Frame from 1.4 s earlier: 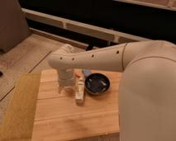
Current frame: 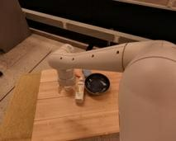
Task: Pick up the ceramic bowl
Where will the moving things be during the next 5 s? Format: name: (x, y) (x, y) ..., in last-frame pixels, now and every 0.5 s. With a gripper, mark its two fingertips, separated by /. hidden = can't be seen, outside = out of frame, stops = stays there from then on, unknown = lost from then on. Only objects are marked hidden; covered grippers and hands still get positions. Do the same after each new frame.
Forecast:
robot's right gripper: (61, 93)/(78, 91) (61, 93)/(78, 91) (66, 88)/(83, 85) (78, 84)/(95, 83) (88, 83)/(104, 84) (90, 83)/(105, 84) (88, 84)/(104, 83) (95, 86)/(111, 86) (98, 85)/(112, 87) (99, 87)/(113, 89) (99, 90)/(109, 92)

